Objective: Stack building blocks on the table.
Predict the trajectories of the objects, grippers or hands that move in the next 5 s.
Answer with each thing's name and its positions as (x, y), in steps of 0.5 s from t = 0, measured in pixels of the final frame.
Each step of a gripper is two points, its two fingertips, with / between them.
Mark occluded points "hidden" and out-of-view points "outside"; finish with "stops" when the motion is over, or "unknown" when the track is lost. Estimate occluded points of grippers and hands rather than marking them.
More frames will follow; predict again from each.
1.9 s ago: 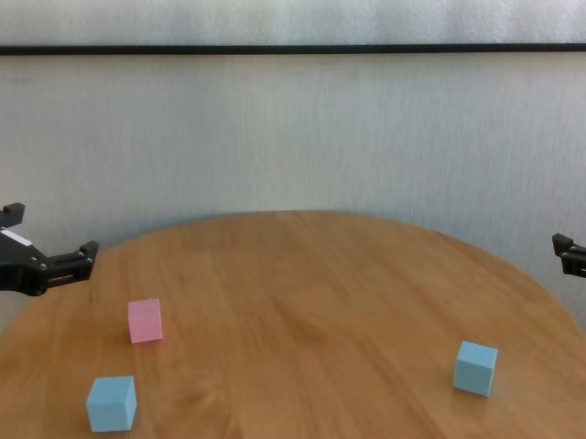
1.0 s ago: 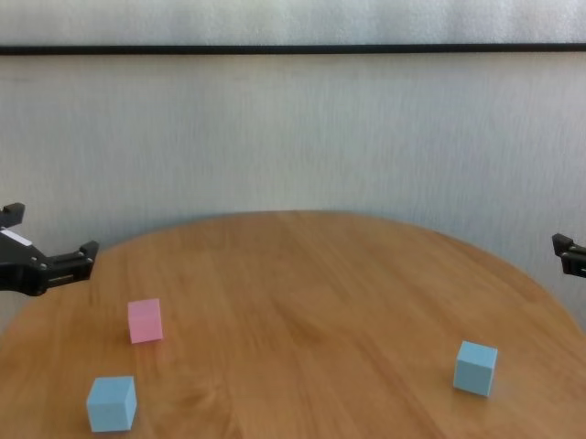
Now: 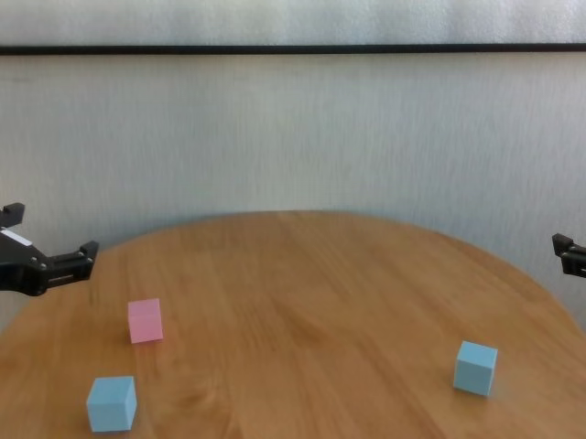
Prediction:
robot's left gripper: (27, 202)/(95, 237) (28, 202)/(96, 238) (59, 207)/(123, 247) (77, 254)/(135, 295) (66, 314)/(125, 348) (60, 343)/(123, 373) (59, 346)/(126, 368) (60, 337)/(129, 358) (55, 342)/(127, 357) (60, 349)/(134, 359) (65, 354)/(140, 365)

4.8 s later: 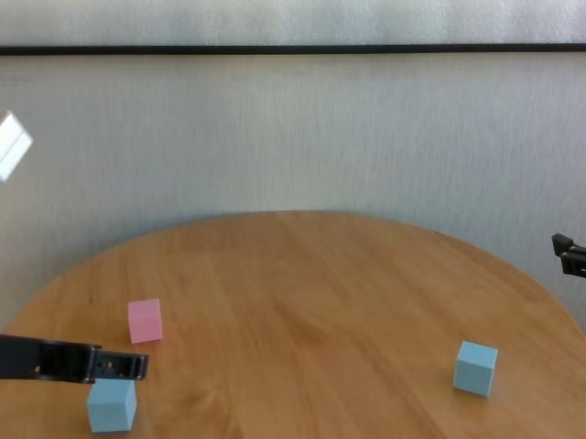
light blue cube: (112, 403) (112, 403) (112, 403) (112, 403) (112, 403) (112, 403) (112, 403) (109, 405) (106, 407) (106, 389) (122, 343)
robot's left gripper: (63, 351)/(137, 361) (70, 359)/(144, 372) (82, 366)/(156, 379) (79, 370)/(153, 383) (76, 373)/(150, 389) (78, 375)/(152, 394) (80, 377)/(150, 395) (88, 378)/(143, 392) (97, 380)/(132, 389) (103, 366)/(131, 375) (118, 317)/(143, 330)

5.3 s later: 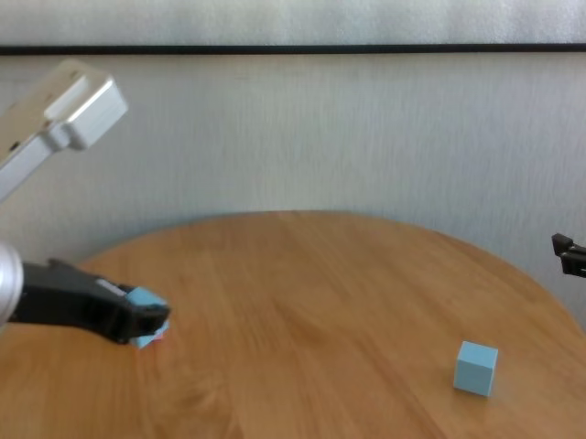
light blue cube: (145, 316) (226, 318) (251, 331) (255, 353) (260, 353) (275, 361) (284, 366) stops
robot's left gripper: (148, 294)/(171, 309) (218, 290)/(240, 307) (253, 305)/(274, 323) (263, 322)/(282, 340) (267, 326)/(286, 344) (263, 323)/(289, 347) (254, 313)/(294, 350) (209, 255)/(265, 288) (108, 187)/(173, 208) (52, 174)/(123, 193) (52, 175)/(123, 193)
robot's right gripper: (550, 237)/outside (550, 237)/outside (550, 237)/outside (550, 237)/outside (550, 237)/outside (550, 237)/outside (550, 237)/outside (550, 237)/outside (550, 237)/outside (550, 237)/outside (536, 246)/outside

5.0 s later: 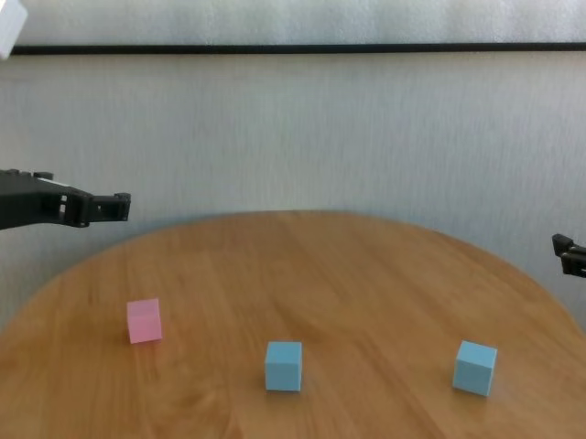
robot's right gripper: (536, 246)/outside (481, 279)/(539, 248) (456, 306)/(503, 273) (470, 336)/(509, 296) (467, 353)/(503, 312) (458, 357)/(494, 319) (455, 365)/(489, 327) (448, 371)/(482, 334) (445, 376)/(479, 338) (445, 376)/(477, 340) (447, 369)/(471, 343)

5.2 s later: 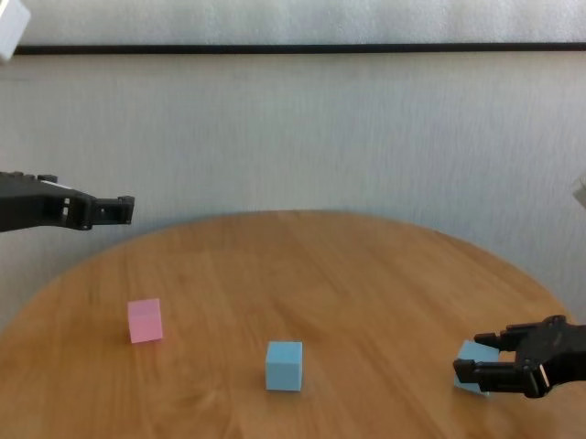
light blue cube: (476, 368) (450, 350) (392, 316) (359, 302) (341, 313) (320, 317) (297, 320) (289, 325) (287, 331) (284, 335) (282, 337)
robot's right gripper: (446, 364)/(465, 342) (421, 344)/(434, 326) (369, 314)/(382, 296) (334, 298)/(348, 283) (312, 306)/(326, 291) (286, 310)/(300, 294) (269, 314)/(283, 298) (263, 320)/(277, 304) (260, 326)/(274, 309) (258, 332)/(271, 315) (256, 334)/(269, 317)

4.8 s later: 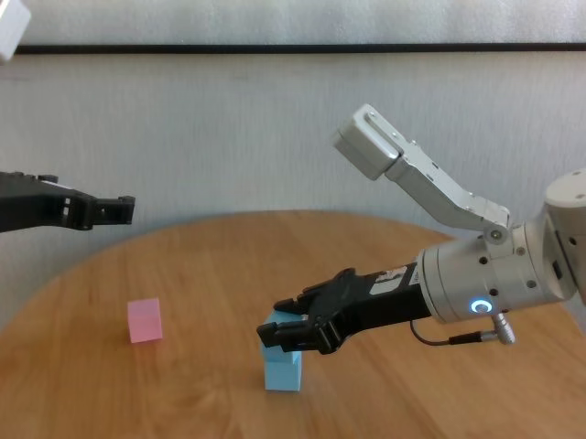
robot's left gripper: (58, 177)/(128, 196) (58, 177)/(128, 196) (58, 177)/(128, 196) (58, 177)/(128, 196) (58, 177)/(128, 196) (58, 177)/(128, 196) (61, 179)/(132, 197) (76, 206)/(150, 219) (93, 250)/(169, 259) (104, 267)/(178, 274) (107, 271)/(179, 278)
robot's right gripper: (256, 333)/(270, 317) (255, 335)/(269, 317) (251, 340)/(273, 313) (248, 323)/(282, 284) (291, 270)/(336, 233) (369, 233)/(422, 203) (386, 228)/(441, 201) (382, 229)/(437, 201) stops

